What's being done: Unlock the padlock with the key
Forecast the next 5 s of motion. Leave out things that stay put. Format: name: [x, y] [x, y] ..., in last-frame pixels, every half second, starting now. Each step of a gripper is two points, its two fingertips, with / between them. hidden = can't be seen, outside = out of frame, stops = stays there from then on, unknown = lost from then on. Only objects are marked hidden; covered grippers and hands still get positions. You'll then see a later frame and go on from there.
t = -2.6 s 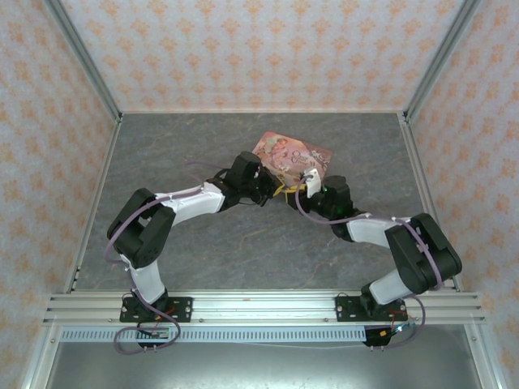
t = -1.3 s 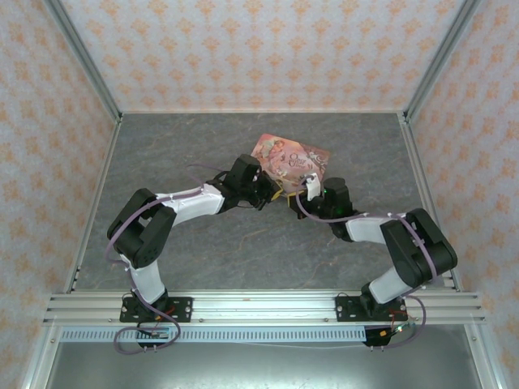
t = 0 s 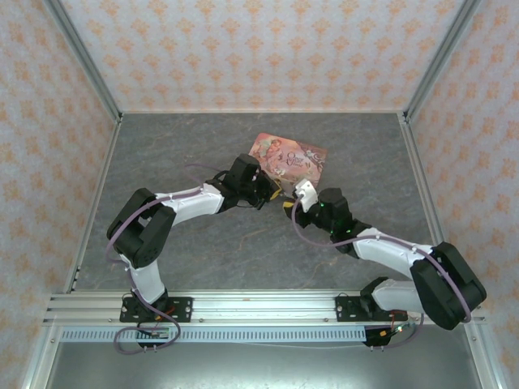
robot's left gripper: [279, 190]/[279, 190] [279, 190]/[279, 190] [279, 190]/[279, 190] [279, 190]/[279, 190] [279, 190]/[279, 190] [278, 190]/[278, 190] [278, 187]/[278, 187] [276, 190]/[279, 185] [256, 187]/[264, 176] [232, 158]/[244, 146] [244, 161]/[255, 152]
robot's right gripper: [286, 203]/[293, 196] [288, 206]/[295, 196] [287, 204]/[293, 195] [284, 198]/[289, 190] [283, 196]/[287, 191] [283, 192]/[283, 192] [284, 189]/[284, 189] [285, 190]/[285, 190] [289, 194]/[289, 194] stops

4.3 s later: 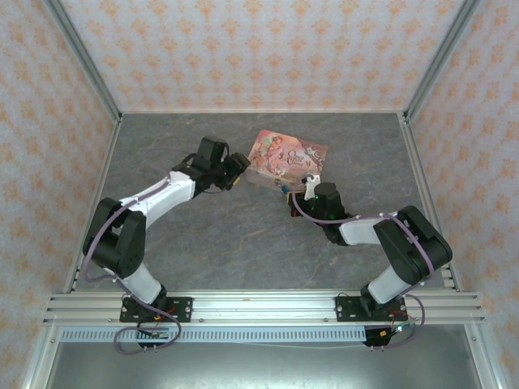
pink illustrated tin box: [286, 161] [286, 161] [284, 162] [279, 161] [277, 162] [276, 162] [276, 162] [275, 162] stops
robot's left gripper: [239, 177]/[248, 165] [240, 155]/[252, 146] [242, 165]/[253, 157] [238, 181]/[248, 173] [239, 186]/[250, 177] [238, 186]/[249, 178] [238, 186]/[249, 177] [237, 186]/[249, 178] [237, 186]/[248, 177] [236, 186]/[248, 177] [239, 190]/[250, 181]
robot's right gripper: [290, 194]/[290, 194] [290, 196]/[290, 196] [291, 196]/[291, 196] [293, 197]/[294, 197] [304, 193]/[310, 195] [288, 181]/[300, 185] [279, 183]/[288, 187] [278, 183]/[284, 186] [280, 184]/[283, 186] [284, 186]/[284, 186] [286, 183]/[286, 183]

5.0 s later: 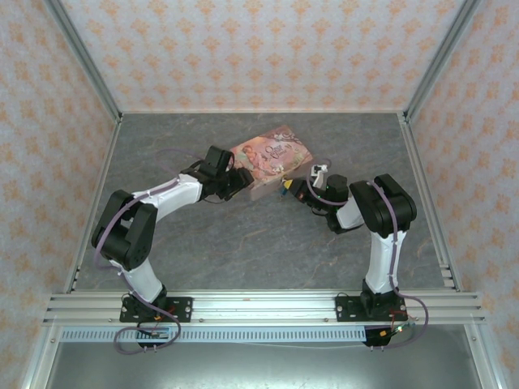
pink illustrated tin box: [272, 161] [267, 165] [264, 166] stops
small blue padlock: [285, 189] [289, 182] [299, 193] [309, 204] [303, 235] stops
small silver key: [282, 196] [286, 189] [297, 201] [308, 212] [303, 242] stops
robot's left gripper: [239, 190]/[250, 182] [242, 198]/[254, 190] [230, 196]/[244, 187] [206, 159]/[225, 148] [194, 159]/[215, 145] [186, 158]/[208, 144] [172, 160]/[195, 146] [152, 169]/[181, 157] [141, 186]/[172, 175] [150, 184]/[180, 180] [156, 183]/[184, 181]
robot's right gripper: [286, 183]/[286, 183] [293, 177]/[293, 177] [304, 174]/[304, 174] [309, 200]/[309, 200] [302, 228]/[302, 228] [302, 228]/[305, 228] [314, 203]/[322, 204] [343, 186]/[372, 191] [360, 180]/[388, 188] [350, 178]/[376, 184] [348, 178]/[374, 183]

